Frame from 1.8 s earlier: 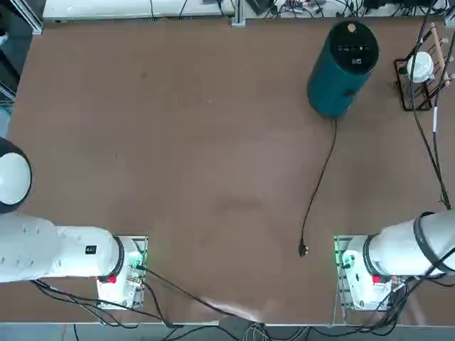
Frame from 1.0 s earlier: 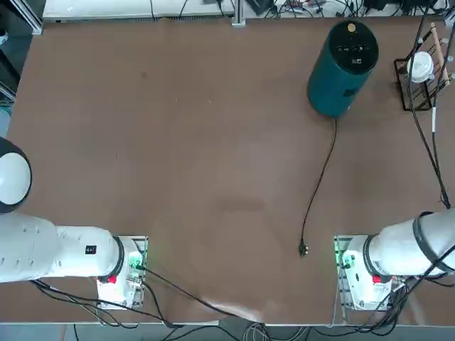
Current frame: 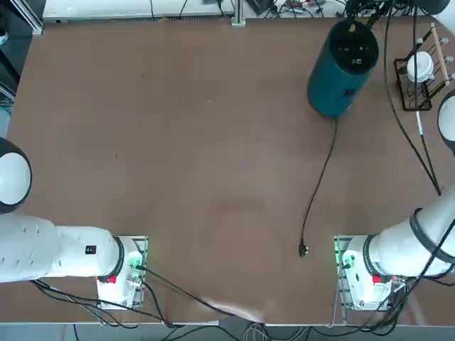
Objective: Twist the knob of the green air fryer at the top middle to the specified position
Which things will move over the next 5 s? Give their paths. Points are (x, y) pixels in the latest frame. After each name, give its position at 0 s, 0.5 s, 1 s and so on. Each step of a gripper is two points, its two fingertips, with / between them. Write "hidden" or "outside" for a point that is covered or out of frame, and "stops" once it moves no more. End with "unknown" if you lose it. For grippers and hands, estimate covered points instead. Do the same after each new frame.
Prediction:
right gripper: (350, 24)/(368, 28) (348, 25)/(364, 29) (345, 26)/(362, 29) (345, 26)/(361, 29) (345, 26)/(361, 29) (344, 26)/(360, 29) stops

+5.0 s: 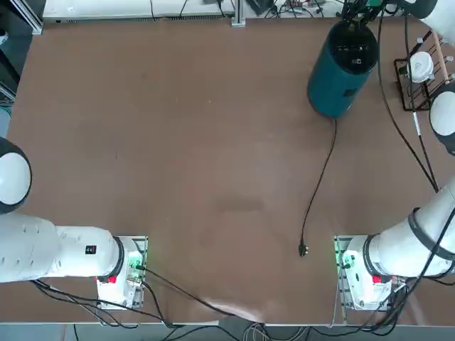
right gripper: (347, 27)/(357, 29) (348, 27)/(356, 29) (348, 28)/(356, 29) (349, 30)/(355, 28) (350, 31)/(354, 26) (352, 32)/(353, 25) (353, 32)/(352, 25) (354, 31)/(351, 25) stops

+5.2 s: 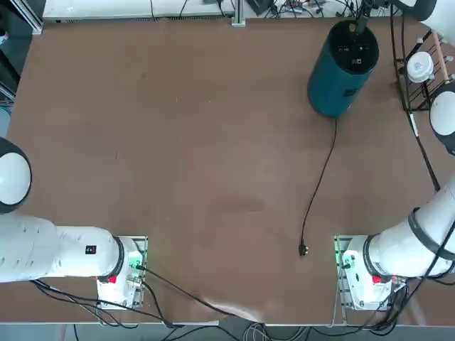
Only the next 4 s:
right gripper: (359, 31)/(348, 22) (359, 31)/(347, 21) (358, 22)/(347, 13) (358, 14)/(348, 5) (365, 9)/(355, 1) outside outside outside outside

